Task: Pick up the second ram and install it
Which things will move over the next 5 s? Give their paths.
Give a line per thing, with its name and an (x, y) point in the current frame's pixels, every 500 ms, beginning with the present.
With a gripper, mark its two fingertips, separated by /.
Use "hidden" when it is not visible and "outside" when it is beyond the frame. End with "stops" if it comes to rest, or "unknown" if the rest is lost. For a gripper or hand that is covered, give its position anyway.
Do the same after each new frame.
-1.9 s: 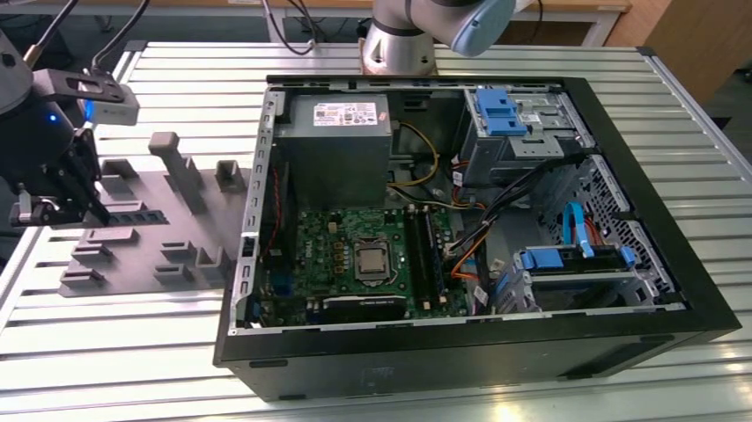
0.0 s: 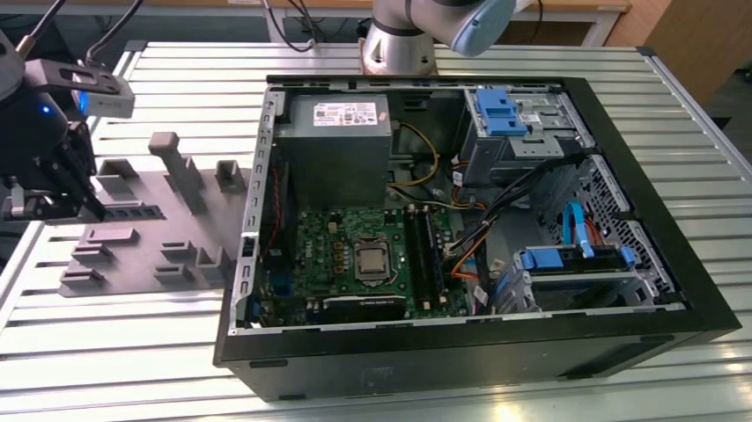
RAM stick: (103, 213) (102, 212) (100, 211) (98, 209) (96, 207) (94, 205) (91, 203) (89, 200) (87, 198) (85, 196) (83, 194)
gripper: (95, 218)/(94, 221) (94, 217)/(93, 220) (92, 215)/(91, 218) (90, 213)/(89, 216) (88, 211)/(87, 214) (86, 209)/(85, 212) (84, 206)/(82, 209) (82, 204)/(80, 207) (80, 202)/(78, 205) stops

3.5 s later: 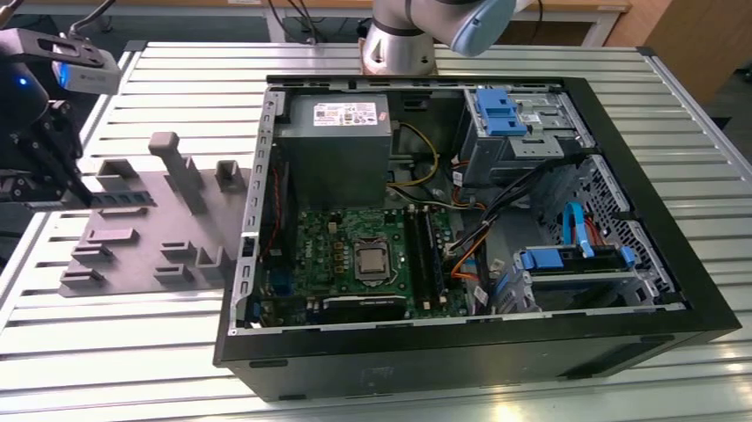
RAM stick: (89, 200) (87, 198) (85, 196) (83, 194) (81, 192) (79, 190) (77, 189) (76, 187) (74, 185) (72, 183) (69, 180)
gripper: (82, 204)/(80, 207) (80, 202)/(78, 205) (78, 200)/(76, 203) (76, 198)/(74, 201) (74, 196)/(73, 199) (73, 195)/(71, 198) (71, 193)/(70, 196) (70, 192)/(68, 195) (68, 190)/(66, 193) (65, 187)/(64, 190) (62, 184)/(61, 187)

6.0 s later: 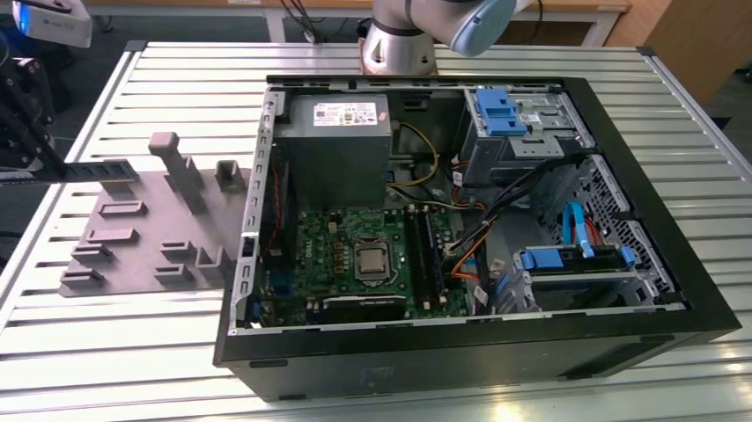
RAM stick: (61, 173) (58, 170) (55, 166) (52, 164) (49, 160) (45, 157) (42, 153) (38, 149) (30, 142) (25, 137) (23, 136)
gripper: (55, 176)/(53, 180) (52, 173)/(50, 177) (49, 171)/(48, 174) (47, 168)/(45, 171) (44, 165)/(42, 168) (40, 161)/(38, 164) (37, 157)/(34, 161) (33, 153)/(31, 157) (27, 147)/(25, 150) (21, 141)/(18, 144) (20, 140)/(18, 143)

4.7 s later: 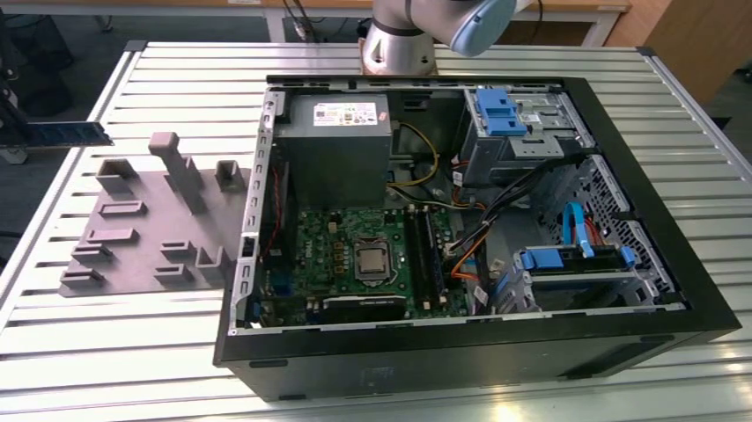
RAM stick: (23, 136) (23, 136) (25, 136) (27, 136) (29, 136) (30, 135) (32, 135) (36, 135) (41, 135) (48, 135) (56, 135)
gripper: (20, 140)/(18, 144) (20, 140)/(18, 143) (22, 140)/(20, 143) (24, 140)/(22, 143) (26, 140)/(24, 143) (27, 140)/(25, 143) (28, 140)/(26, 143) (32, 140)/(30, 143) (39, 140)/(37, 143) (46, 139)/(44, 143) (54, 139)/(52, 142)

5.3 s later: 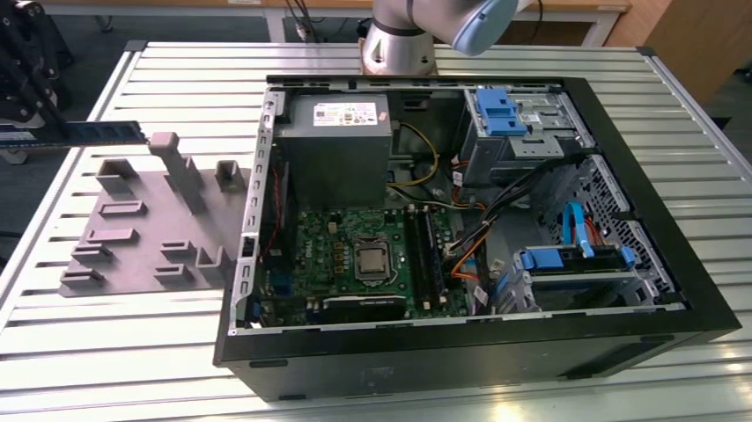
RAM stick: (60, 135) (68, 134) (74, 134) (80, 134) (86, 134) (91, 134) (95, 134) (97, 134) (100, 134) (104, 133) (108, 132)
gripper: (58, 139)/(57, 142) (65, 139)/(64, 142) (72, 138)/(70, 142) (78, 138)/(76, 141) (83, 138)/(82, 141) (89, 138)/(87, 141) (91, 138)/(90, 141) (94, 137)/(92, 141) (96, 137)/(95, 141) (99, 137)/(97, 140) (104, 137)/(103, 140)

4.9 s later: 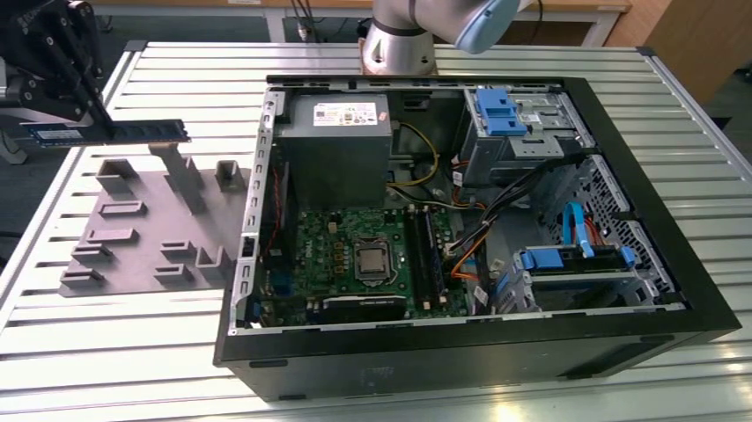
RAM stick: (107, 132) (114, 132) (123, 132) (135, 132) (147, 132) (159, 131) (171, 131) (182, 131) (192, 131) (203, 131) (211, 130)
gripper: (103, 137)/(102, 140) (110, 137)/(109, 140) (120, 137)/(119, 140) (131, 137)/(130, 140) (142, 137)/(141, 140) (155, 136)/(153, 139) (167, 136)/(166, 139) (176, 136)/(174, 139) (186, 136)/(185, 139) (197, 136)/(196, 139) (206, 135)/(205, 139)

